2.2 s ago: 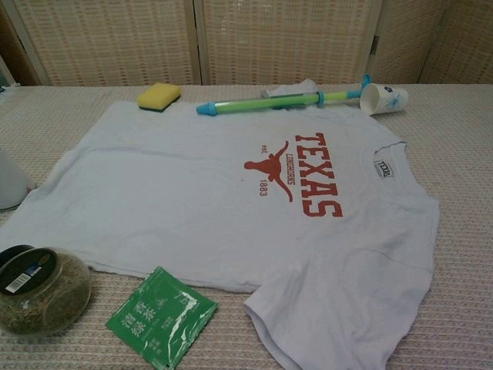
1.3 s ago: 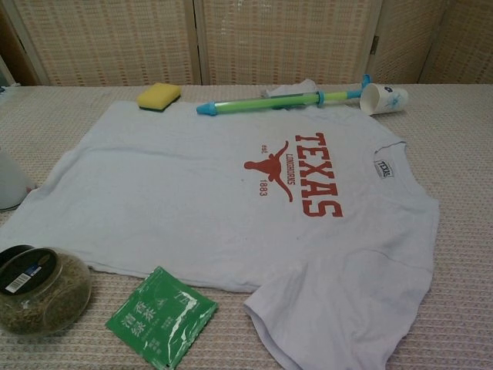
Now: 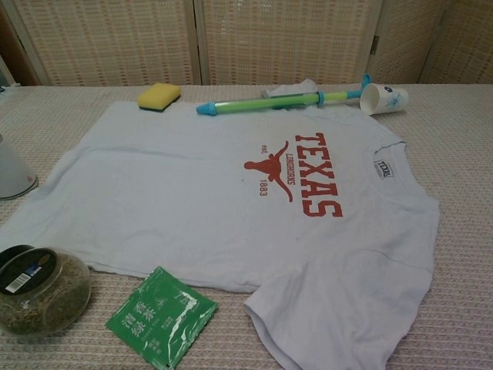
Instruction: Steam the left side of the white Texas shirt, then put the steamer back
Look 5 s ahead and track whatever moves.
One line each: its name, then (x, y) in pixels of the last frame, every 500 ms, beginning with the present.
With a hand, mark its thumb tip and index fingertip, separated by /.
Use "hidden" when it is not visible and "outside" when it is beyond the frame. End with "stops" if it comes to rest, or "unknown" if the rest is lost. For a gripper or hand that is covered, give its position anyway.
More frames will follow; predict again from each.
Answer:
white handheld steamer: (0, 165) (0, 163) (3, 160) (23, 149) (55, 134) (105, 132) (153, 152) (179, 167) (172, 164) (106, 152) (130, 149)
left robot hand: outside outside outside (8, 150)/(12, 120) (29, 143)/(32, 110) (80, 140)/(86, 105) (130, 156)/(139, 125) (158, 168)/(168, 140) (153, 165)/(163, 138) (87, 157)/(96, 129) (111, 150)/(118, 124)
right robot hand: outside outside outside outside outside outside (448, 202)/(382, 172) (388, 232)/(326, 215) (384, 239)/(324, 223) stops

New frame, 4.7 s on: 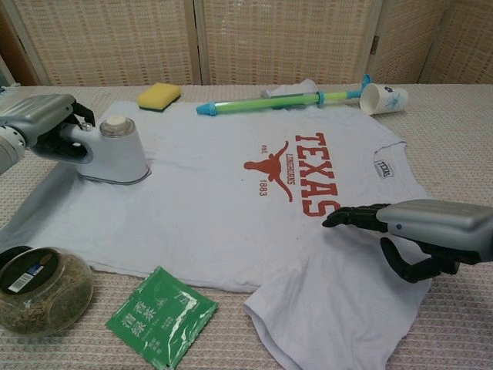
white handheld steamer: (103, 150) (153, 148) (163, 145) (102, 140) (132, 131) (161, 144) (165, 160) (149, 154) (141, 148) (136, 158) (127, 167)
left robot hand: (84, 152)/(93, 125) (134, 149)/(140, 122) (144, 146)/(148, 119) (84, 144)/(85, 116) (113, 136)/(117, 107) (145, 145)/(150, 118) (146, 159)/(158, 132) (128, 155)/(141, 126) (123, 149)/(133, 123) (116, 159)/(127, 132) (105, 168)/(118, 139)
right robot hand: (384, 240)/(324, 224) (385, 238)/(324, 222) (384, 237)/(323, 221) (381, 237)/(320, 220) (383, 235)/(322, 218) (385, 234)/(324, 217) (385, 233)/(324, 217) (386, 230)/(324, 214) stops

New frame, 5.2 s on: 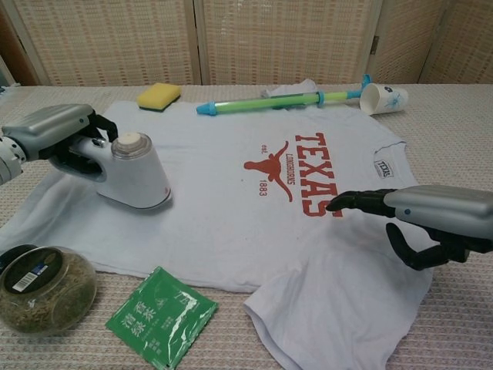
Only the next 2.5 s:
white handheld steamer: (123, 170) (44, 128) (0, 146) (1, 157) stops
left robot hand: (99, 170)/(114, 140) (19, 136)/(22, 105) outside outside outside outside
right robot hand: (390, 226)/(327, 208) (428, 163)/(371, 106) (478, 141)/(421, 70) (491, 151)/(448, 77) (491, 154)/(469, 79) outside

